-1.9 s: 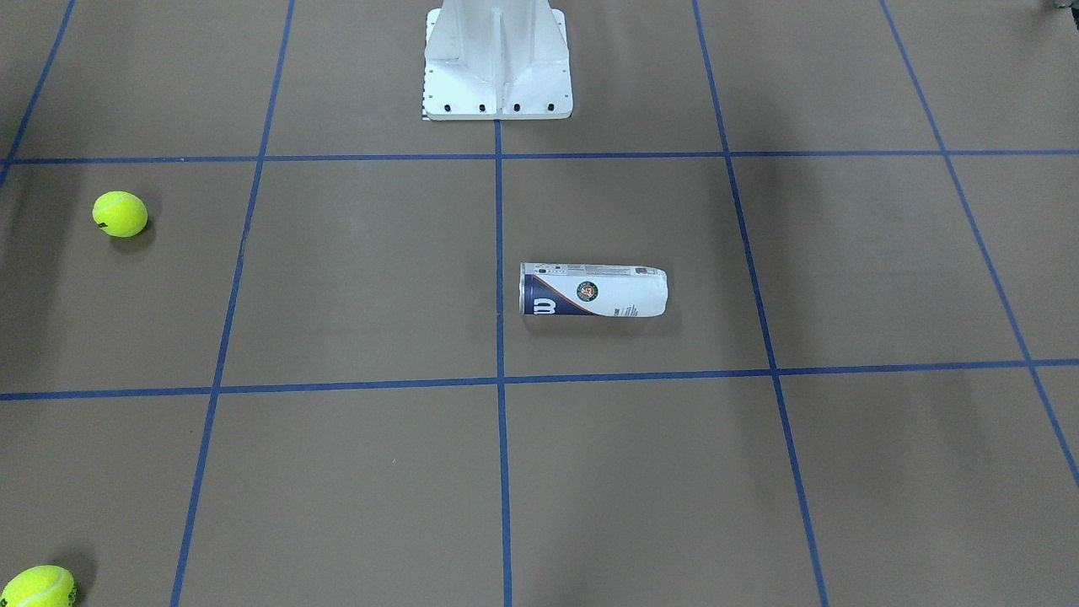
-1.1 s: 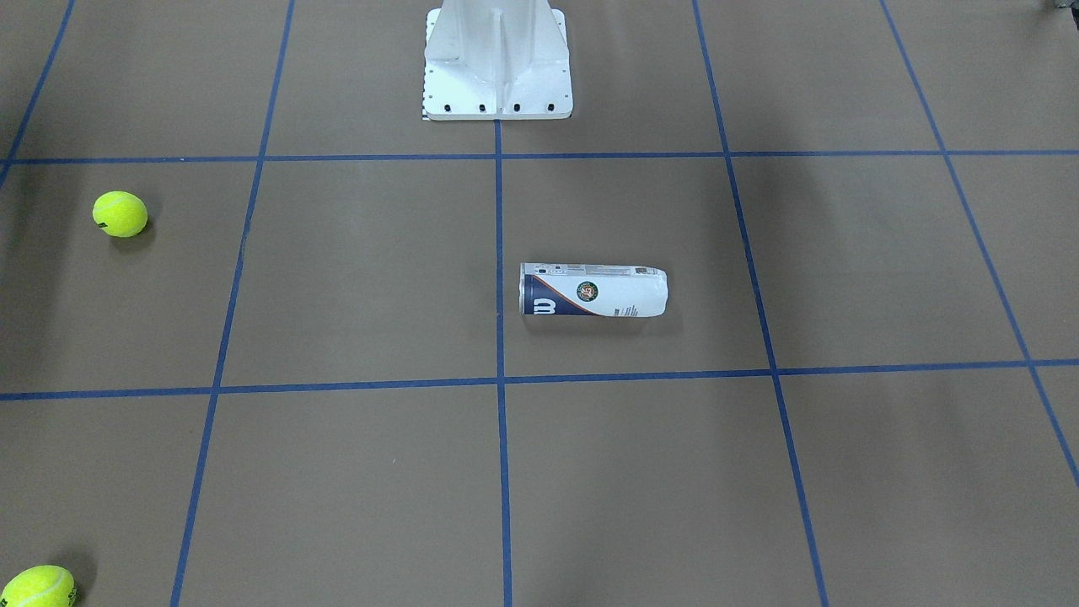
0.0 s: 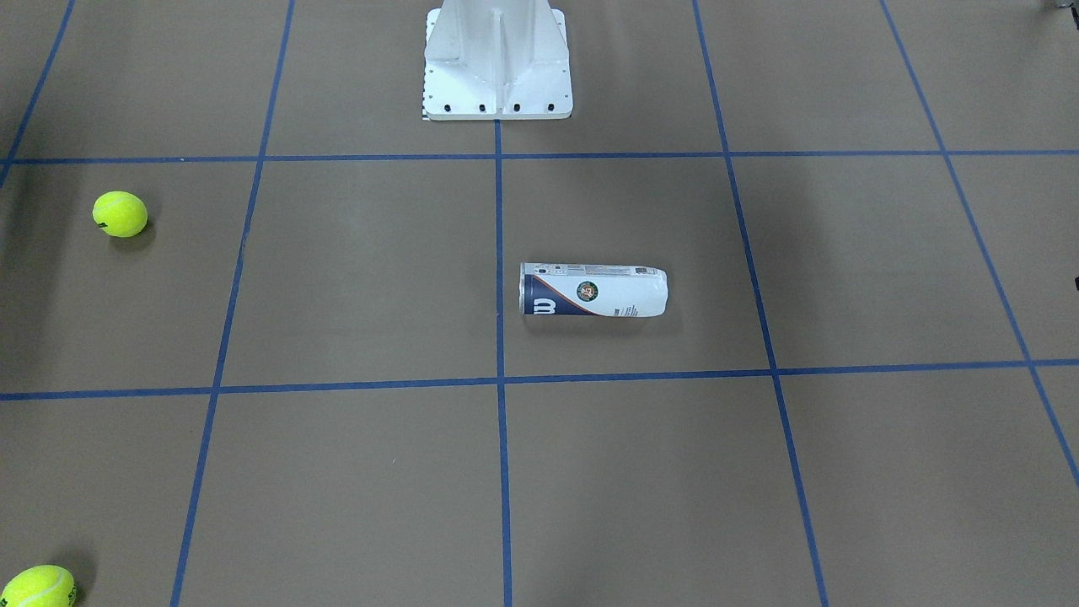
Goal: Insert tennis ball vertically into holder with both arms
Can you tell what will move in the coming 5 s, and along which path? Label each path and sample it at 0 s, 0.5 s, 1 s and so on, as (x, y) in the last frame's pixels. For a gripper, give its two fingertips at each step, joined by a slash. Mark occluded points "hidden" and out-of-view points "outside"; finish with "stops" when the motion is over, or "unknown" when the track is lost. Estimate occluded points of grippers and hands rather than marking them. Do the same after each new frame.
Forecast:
robot's left gripper: outside (991, 374)/(915, 321) (777, 366)/(724, 309) (637, 323)/(607, 267) (572, 307)/(562, 254) (546, 303)/(542, 256) (539, 317)/(535, 270) stops

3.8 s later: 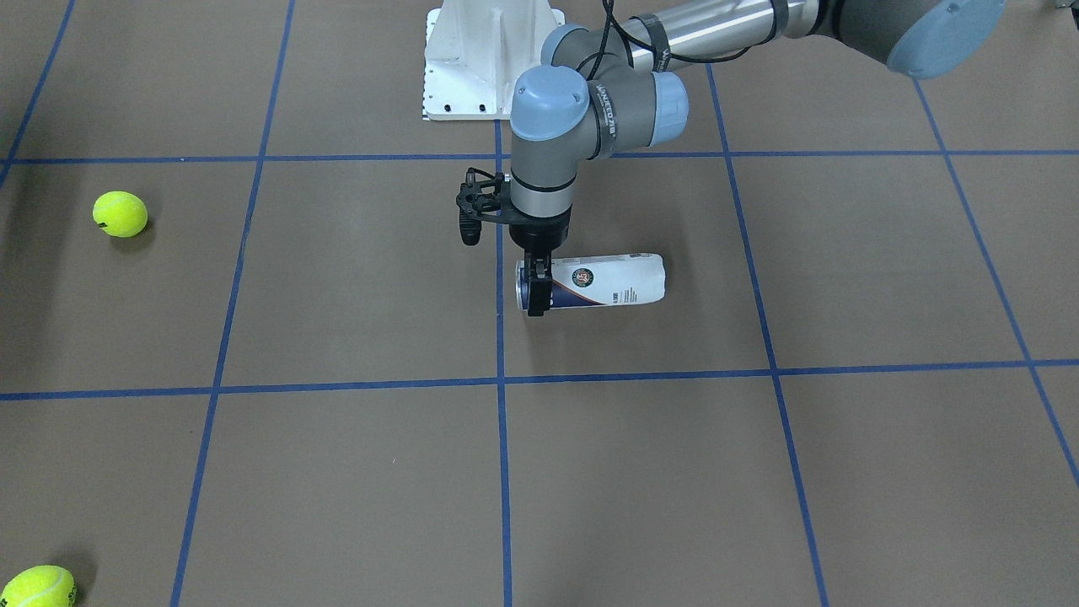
tennis ball can: (590, 282) (590, 283) (590, 284) (590, 285) (589, 282) (587, 278) (585, 275) (584, 273) (584, 272) (580, 269) (558, 260)
robot's left gripper: (536, 316)/(532, 270) (525, 315)/(523, 268) (533, 319)/(530, 272) (541, 319)/(533, 272) (548, 318)/(533, 273) (550, 319)/(533, 275) (545, 317)/(528, 272) (542, 315)/(525, 270) (540, 315)/(524, 270) (536, 313)/(521, 271) (513, 304)/(501, 267)

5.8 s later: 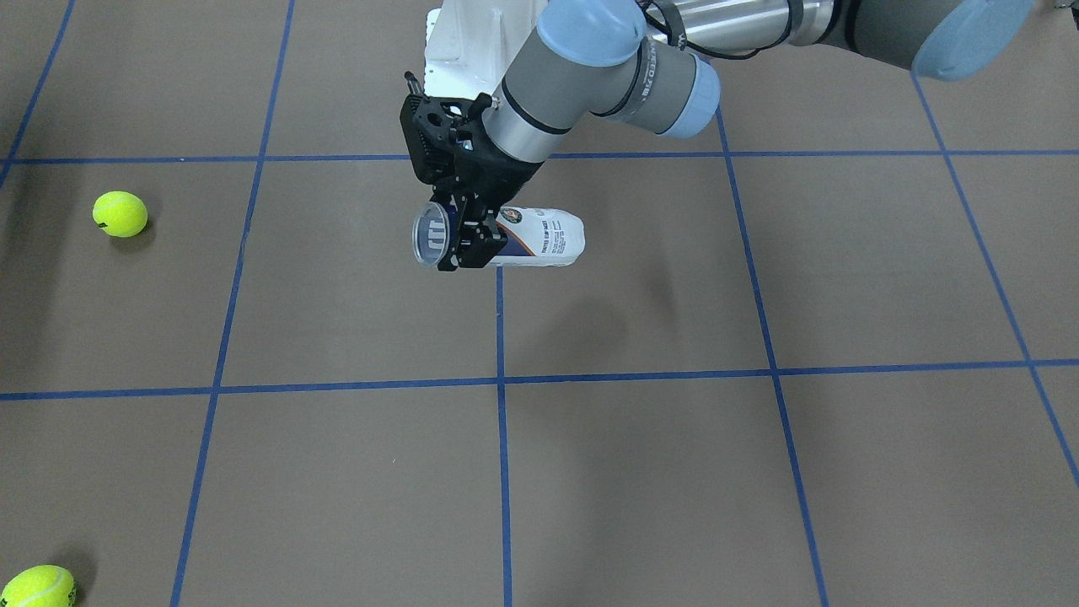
tennis ball can: (501, 236) (451, 229) (420, 234) (433, 263) (453, 275) stops
robot's left gripper: (442, 266)/(429, 218) (382, 222)/(373, 169) (385, 242)/(374, 190) (422, 267)/(403, 217) (445, 279)/(427, 233) stops
robot's right gripper: outside outside outside outside outside outside outside (66, 218)/(6, 216) (121, 220)/(61, 214) (132, 214)/(70, 208) (145, 217)/(85, 209)

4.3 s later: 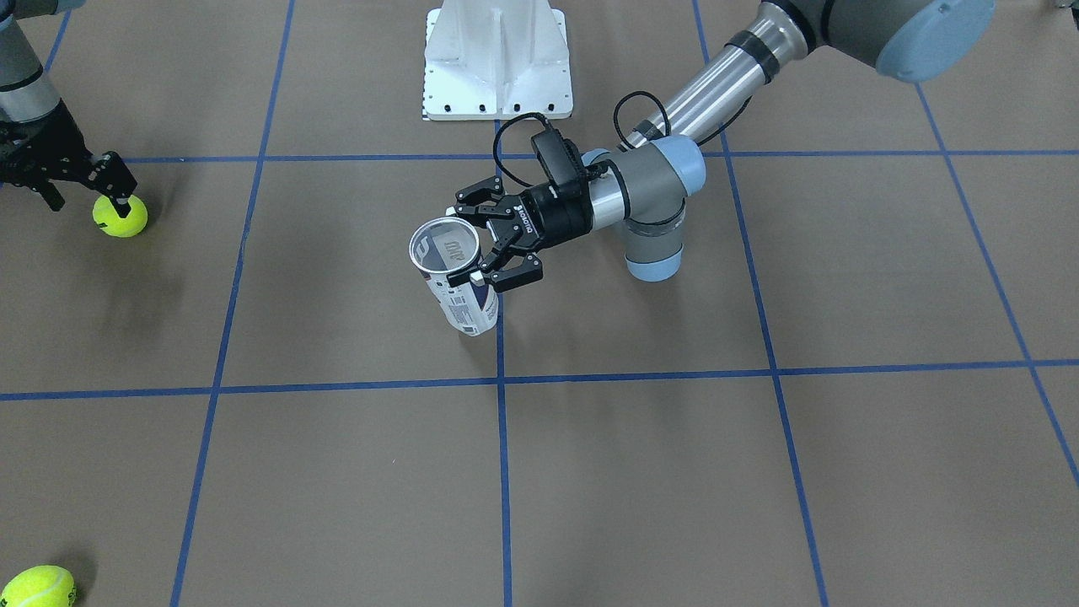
yellow tennis ball: (120, 214) (118, 215) (116, 215) (126, 221) (162, 227) (225, 219) (288, 211) (361, 204) (417, 204) (435, 220) (454, 235)
robot's right gripper: (126, 216)/(65, 210) (141, 214)/(80, 207) (146, 219)/(87, 211) (158, 225)/(115, 221) (182, 241)/(141, 240) (260, 263)/(214, 259) (327, 217)/(274, 213) (389, 207)/(335, 203) (468, 210)/(414, 204) (488, 220)/(435, 213) (488, 220)/(424, 211)

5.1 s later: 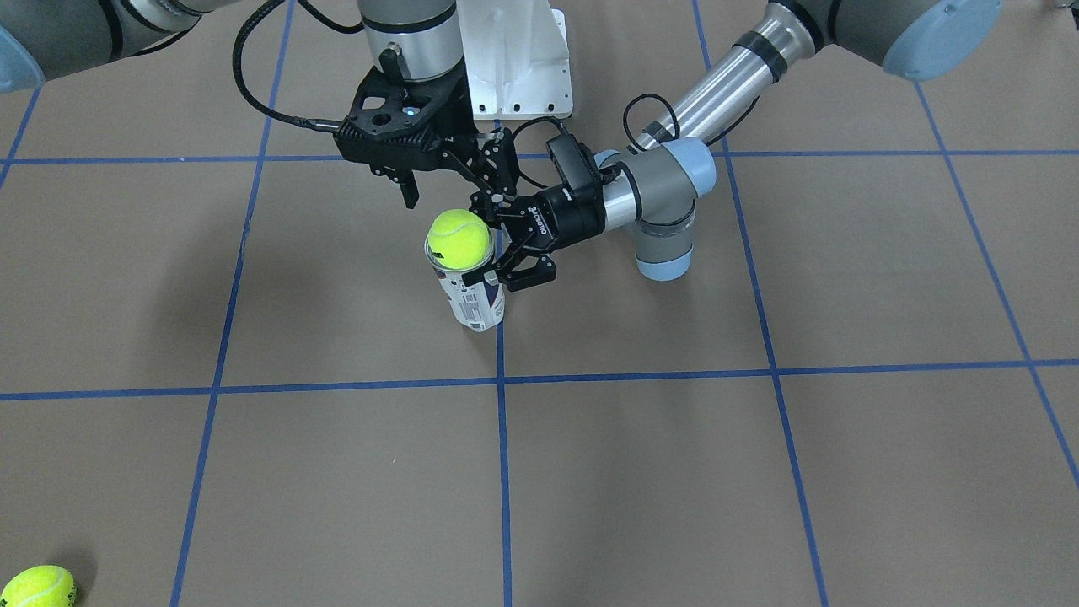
yellow tennis ball: (459, 239) (464, 242) (470, 244) (476, 246) (478, 246) (479, 247) (481, 252) (480, 251) (478, 253) (481, 276) (484, 298)
robot's left gripper: (460, 279)/(443, 237) (460, 280)/(443, 236) (467, 286)/(446, 235) (475, 290)/(451, 233) (476, 291)/(452, 235) (476, 292)/(452, 235) (477, 292)/(452, 236) (477, 292)/(452, 235) (476, 291)/(452, 235) (479, 292)/(455, 236) (485, 293)/(460, 238)
robot's right gripper: (489, 219)/(421, 210) (487, 215)/(412, 205) (472, 223)/(396, 212) (464, 228)/(387, 216) (461, 230)/(384, 218) (470, 225)/(426, 218) (470, 221)/(465, 220) (472, 230)/(472, 230) (475, 213)/(475, 213) (465, 224)/(465, 224) (473, 247)/(473, 247)

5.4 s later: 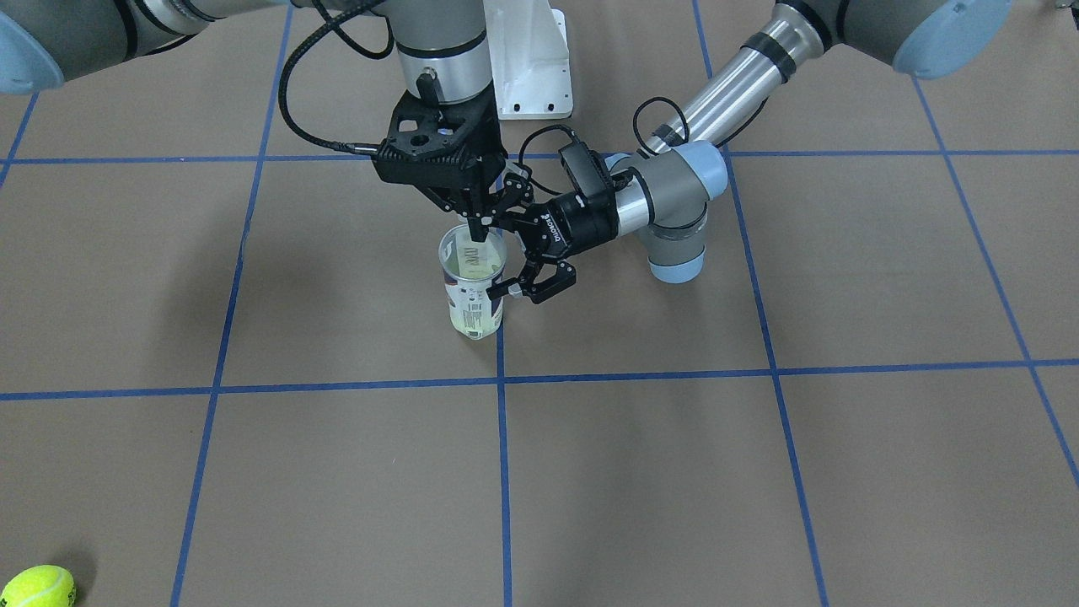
robot's right gripper: (481, 239)/(481, 239) (446, 230)/(432, 228) (263, 285)/(173, 284) (31, 410)/outside outside (41, 558)/outside (79, 582)/outside (88, 579)/(3, 589) (68, 587)/(7, 594) (55, 600)/outside (77, 558)/(12, 567)

